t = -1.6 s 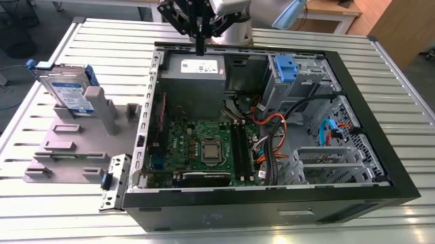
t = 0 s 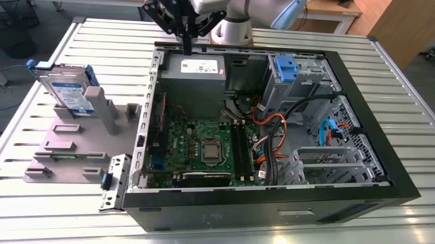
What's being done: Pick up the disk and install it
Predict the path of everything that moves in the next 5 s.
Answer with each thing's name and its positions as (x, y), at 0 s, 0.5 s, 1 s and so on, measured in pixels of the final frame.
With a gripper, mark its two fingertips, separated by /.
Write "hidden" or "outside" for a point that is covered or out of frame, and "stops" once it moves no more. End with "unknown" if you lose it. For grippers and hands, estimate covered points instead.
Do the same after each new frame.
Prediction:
black robot gripper: (186, 54)/(190, 54) (180, 54)/(184, 54) (175, 54)/(179, 54) (170, 54)/(174, 54) (165, 54)/(169, 54) (160, 53)/(164, 53) (155, 53)/(159, 53) (150, 53)/(154, 53) (144, 53)/(148, 53) (139, 53)/(143, 53) (134, 54)/(138, 54)

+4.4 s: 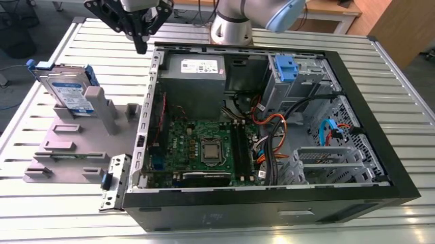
black robot gripper: (140, 53)/(144, 53) (135, 54)/(139, 54) (130, 54)/(134, 54) (125, 54)/(129, 54) (120, 54)/(124, 54) (114, 55)/(118, 55) (108, 55)/(112, 55) (102, 55)/(106, 55) (96, 56)/(100, 56) (90, 56)/(94, 56) (85, 57)/(89, 57)

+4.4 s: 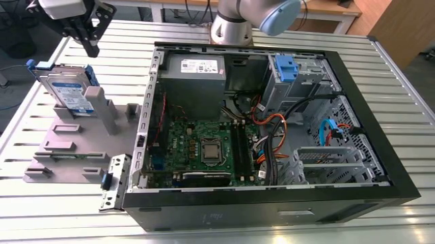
black robot gripper: (91, 56)/(95, 56) (86, 57)/(90, 57) (81, 57)/(85, 57) (76, 58)/(80, 58) (73, 58)/(77, 58) (73, 58)/(77, 58) (69, 59)/(73, 59) (66, 60)/(70, 60) (63, 61)/(67, 61) (61, 63)/(65, 63) (60, 64)/(64, 64)

